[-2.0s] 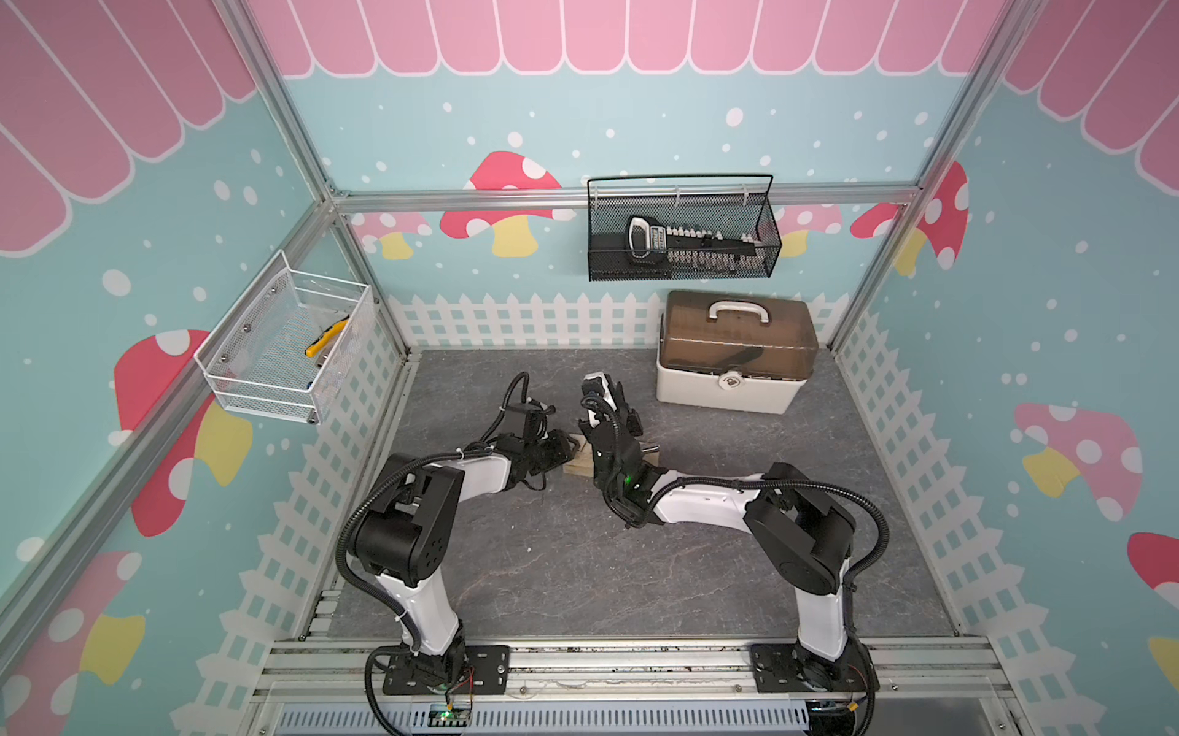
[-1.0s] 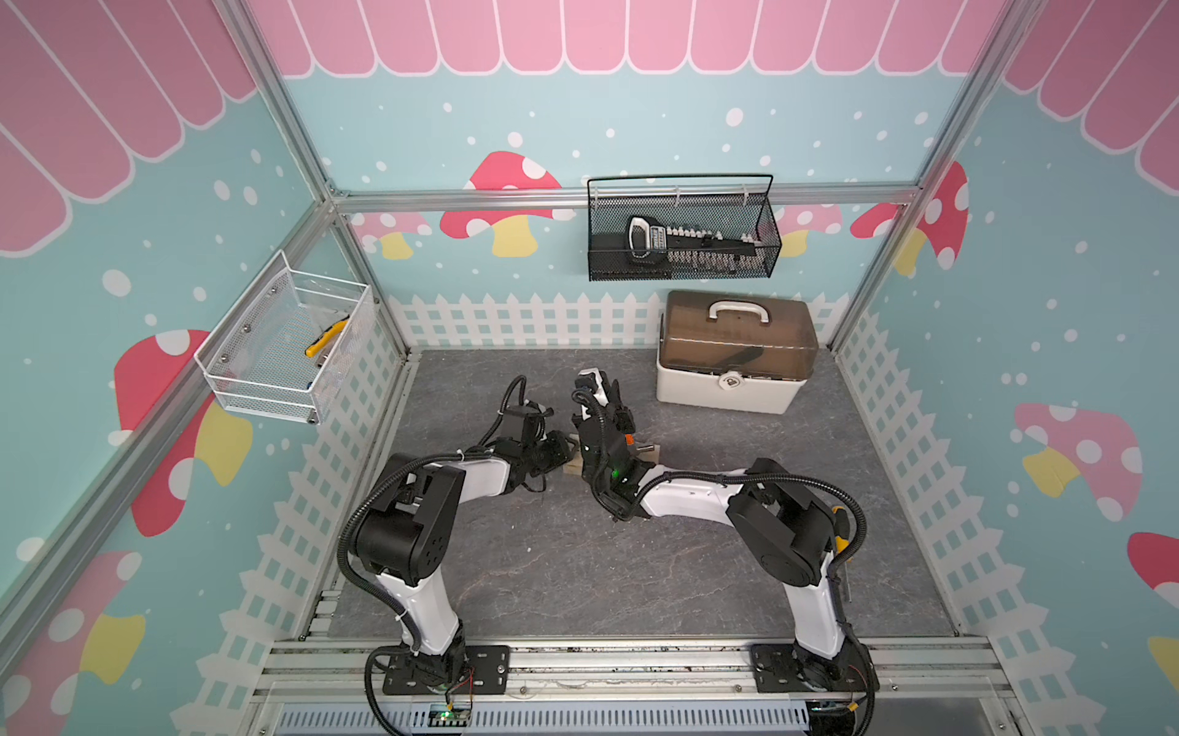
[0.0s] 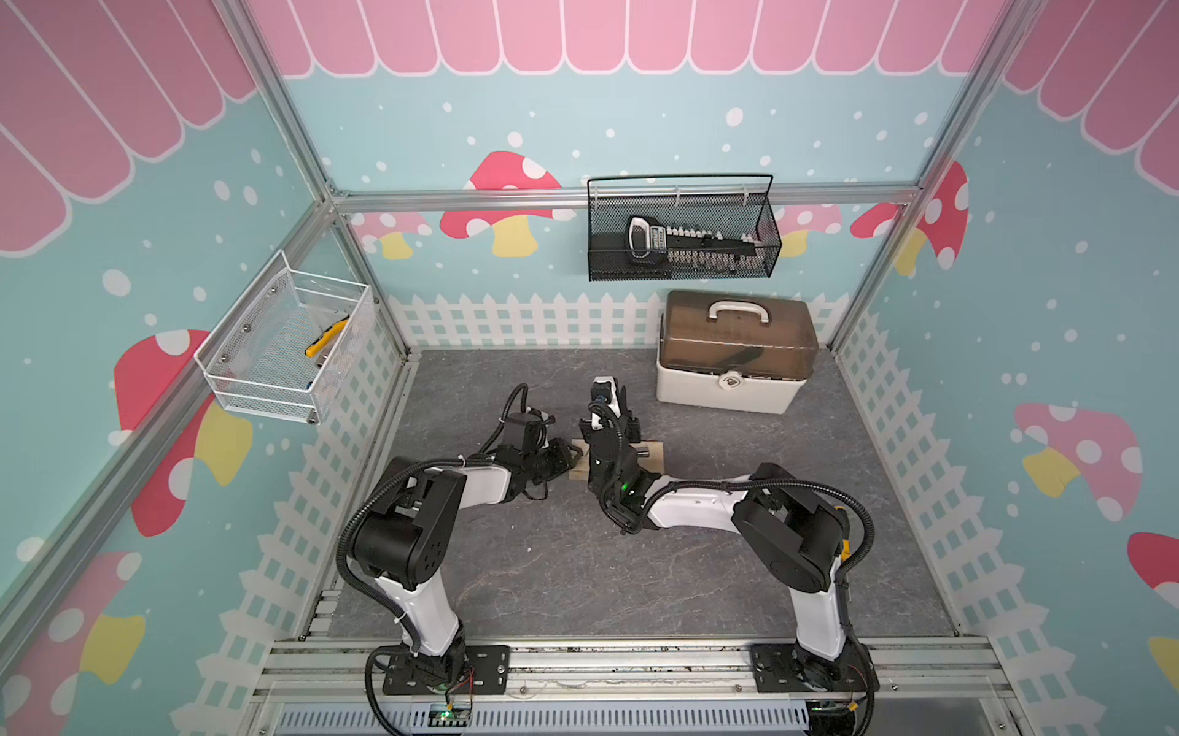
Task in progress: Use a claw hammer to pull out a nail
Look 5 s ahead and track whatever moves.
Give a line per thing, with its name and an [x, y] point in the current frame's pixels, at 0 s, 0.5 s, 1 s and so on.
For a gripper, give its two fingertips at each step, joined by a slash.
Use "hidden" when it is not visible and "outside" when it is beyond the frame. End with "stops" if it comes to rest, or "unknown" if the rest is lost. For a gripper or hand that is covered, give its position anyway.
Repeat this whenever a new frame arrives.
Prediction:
claw hammer with orange and black handle: [625, 420] [633, 420] [640, 420] [647, 421] [654, 421] [659, 421] [663, 420] [656, 413] [663, 405] [672, 413] [676, 418]
thin dark nail: hidden hidden [613, 451] [613, 449] [615, 447] [617, 447] [617, 447] [619, 449] [624, 457] [640, 467] [647, 471]
robot's left gripper: [571, 459]/[582, 453] [572, 461]/[584, 455] [572, 461]/[583, 455] [572, 461]/[583, 454] [572, 460]/[583, 454] [572, 460]/[583, 454] [572, 460]/[583, 454] [570, 461]/[582, 455] [571, 459]/[583, 455] [627, 477]/[637, 485] [641, 479]/[647, 483]
robot's right gripper: [610, 389]/[619, 390] [628, 393]/[636, 394] [636, 392]/[644, 394] [653, 391]/[660, 394] [664, 390]/[671, 393] [673, 391]/[679, 394] [679, 393]/[685, 397] [666, 378]/[674, 381] [660, 360]/[668, 362] [666, 372]/[675, 372] [668, 381]/[676, 381]

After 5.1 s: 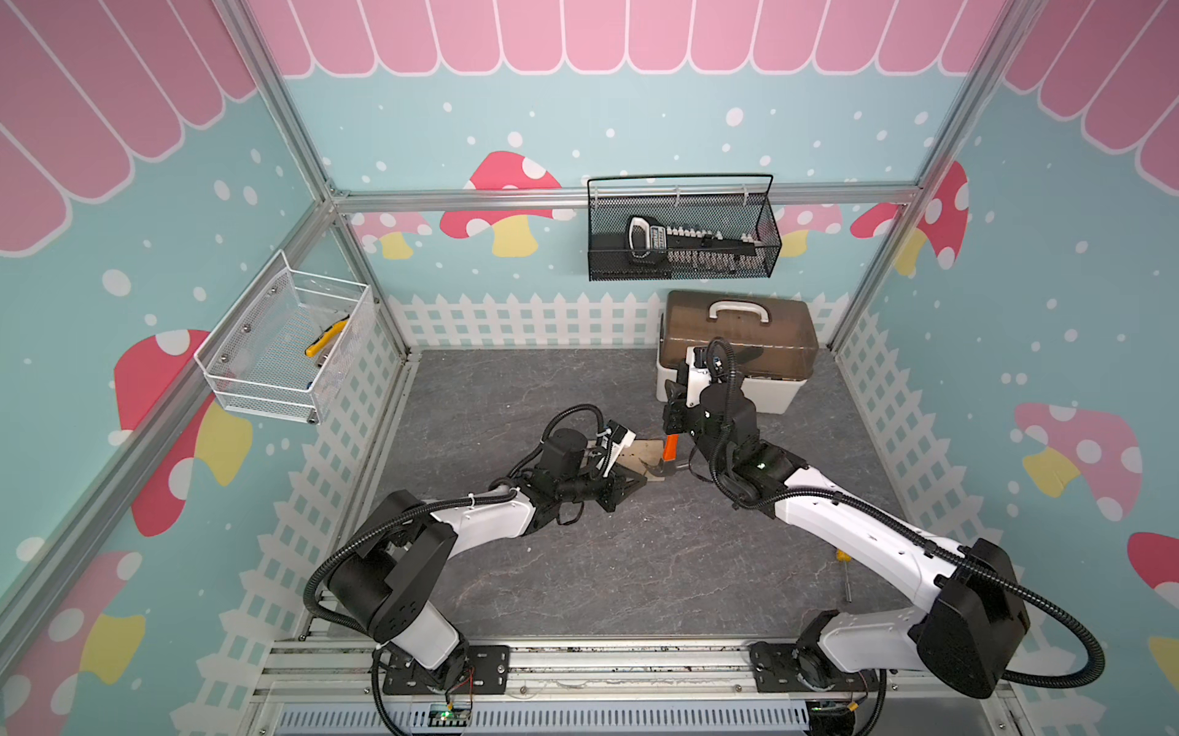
claw hammer with orange and black handle: [676, 418] [676, 427] [676, 453] [662, 455] [654, 450] [647, 438] [625, 419] [615, 414] stops
thin dark nail: [647, 471] [647, 477] [619, 464] [553, 454] hidden hidden hidden hidden hidden hidden hidden
robot's left gripper: [643, 480]/[646, 482] [641, 486]/[643, 487] [620, 466]/[622, 467] [523, 462]/[525, 461] [519, 476]/[526, 473] [526, 464]/[540, 457] [559, 455]/[570, 447] [565, 454]/[574, 448] stops
robot's right gripper: [668, 381]/[676, 381] [668, 390]/[675, 390] [662, 420]/[670, 418] [650, 422]/[657, 420] [646, 427]/[654, 425] [640, 400]/[649, 399] [615, 386]/[624, 386] [599, 385]/[607, 384] [592, 384]/[601, 383] [595, 384]/[603, 384] [612, 387]/[620, 388]

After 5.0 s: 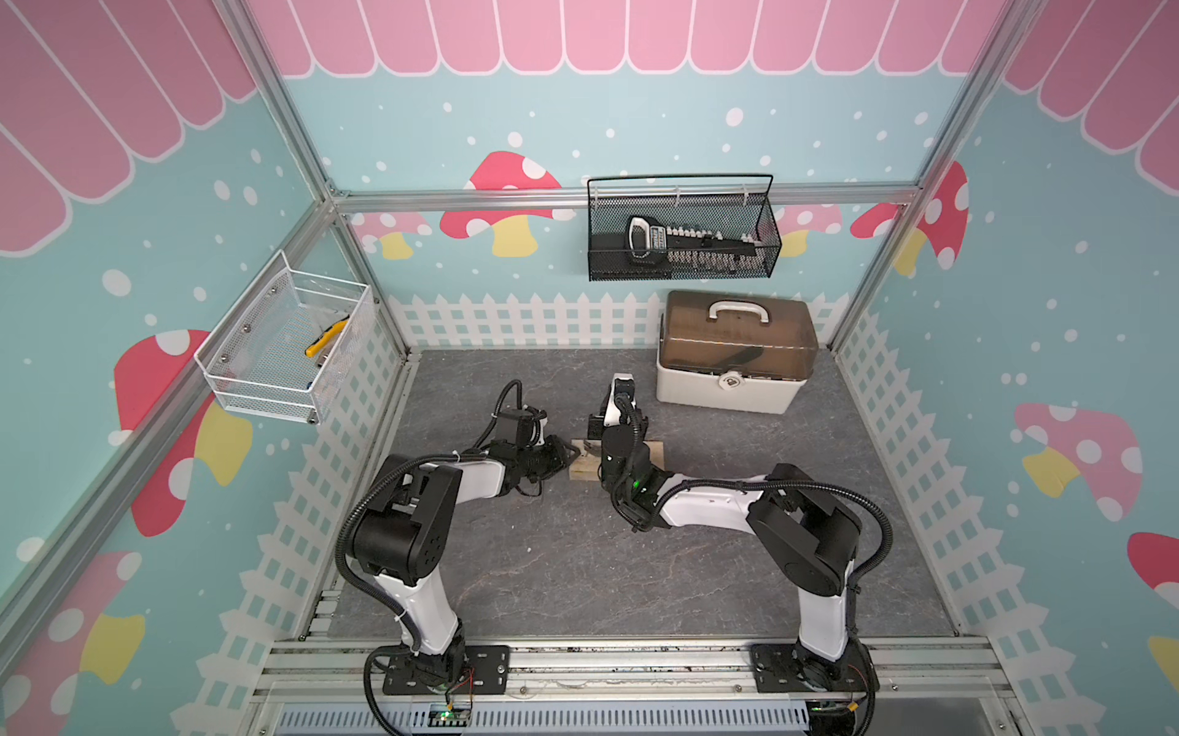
claw hammer with orange and black handle: [613, 414] [623, 416] [632, 418] [638, 417] [639, 415] [646, 406] [652, 405] [661, 419] [679, 440] [691, 471] [690, 479]
thin dark nail: [589, 451] [589, 449] [589, 447] [590, 447] [591, 447] [601, 450] [613, 458] [614, 464] [601, 464] hidden [515, 507]
robot's left gripper: [570, 458]/[579, 452] [570, 459]/[579, 453] [570, 459]/[579, 453] [569, 459]/[579, 453] [566, 459]/[575, 454] [579, 465]/[591, 465] [607, 466]/[619, 473] [624, 471]/[625, 472] [624, 474]/[625, 475] [534, 477]/[536, 476] [522, 488]/[532, 485]
robot's right gripper: [612, 387]/[620, 388] [627, 387]/[635, 389] [637, 386]/[645, 389] [651, 387]/[658, 390] [656, 385]/[663, 389] [646, 366]/[654, 368] [647, 371]/[655, 372] [649, 373]/[657, 373] [660, 402]/[668, 401] [682, 436]/[689, 436] [678, 437]/[685, 436]

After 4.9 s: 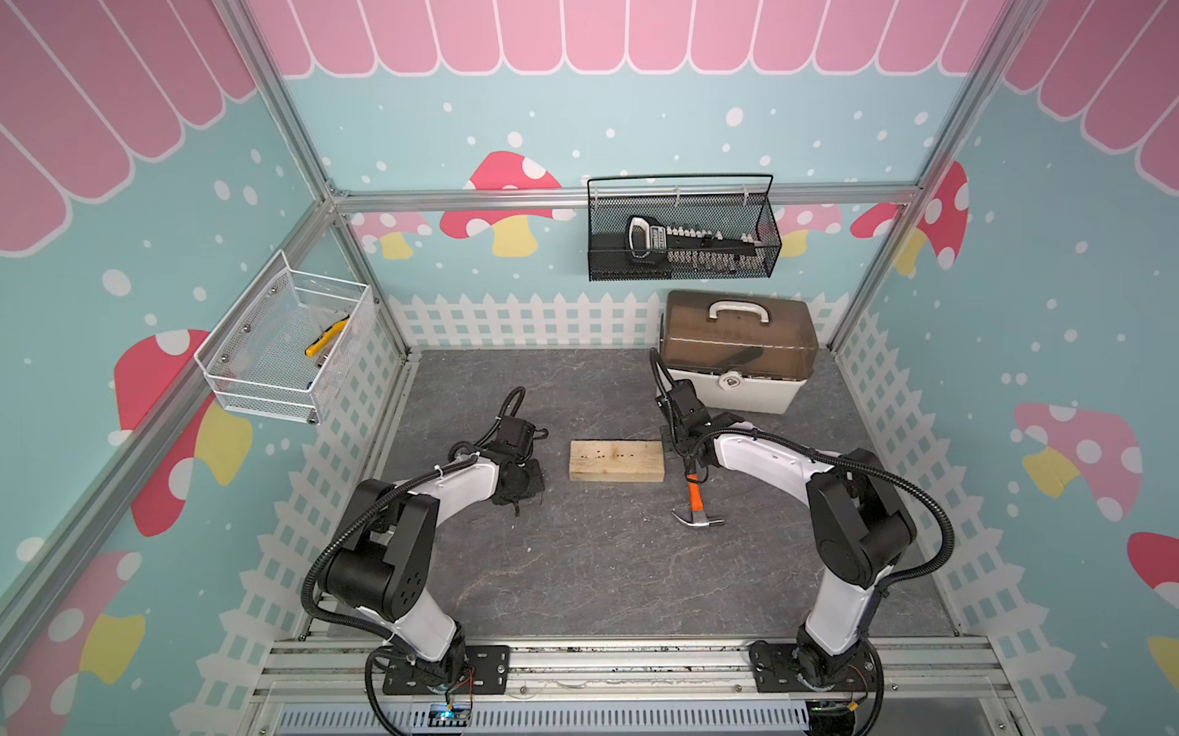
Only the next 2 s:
robot's left gripper: [524, 488]/[530, 486] [518, 483]/[541, 476] [486, 446]/[530, 432] [421, 469]/[468, 453] [453, 445]/[498, 438]
robot's right gripper: [678, 436]/[685, 436] [671, 448]/[682, 448] [667, 433]/[706, 433] [768, 447]/[817, 457] [772, 452]/[818, 461]

